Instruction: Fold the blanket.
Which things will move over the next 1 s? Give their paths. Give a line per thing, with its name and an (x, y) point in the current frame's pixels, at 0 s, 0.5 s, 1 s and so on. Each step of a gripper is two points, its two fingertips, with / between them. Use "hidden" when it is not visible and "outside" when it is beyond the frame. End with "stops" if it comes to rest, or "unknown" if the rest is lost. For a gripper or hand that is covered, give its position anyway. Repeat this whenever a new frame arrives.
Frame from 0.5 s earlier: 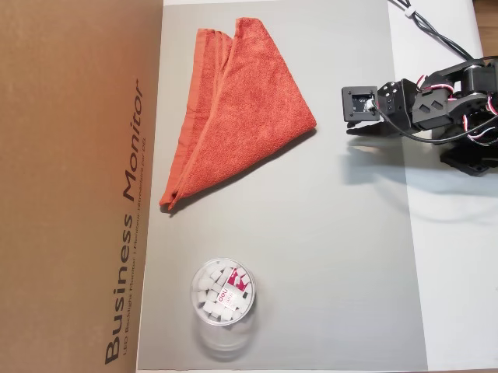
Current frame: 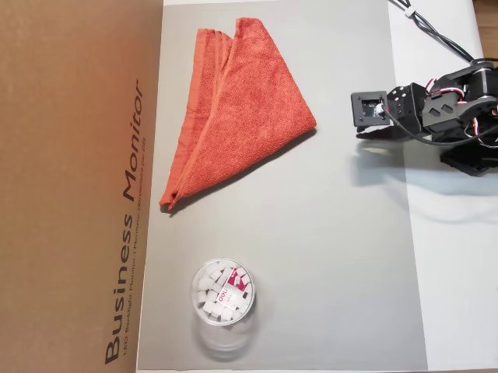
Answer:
gripper: (355, 133)/(355, 133) (368, 140)/(368, 140) (375, 142)/(375, 142)

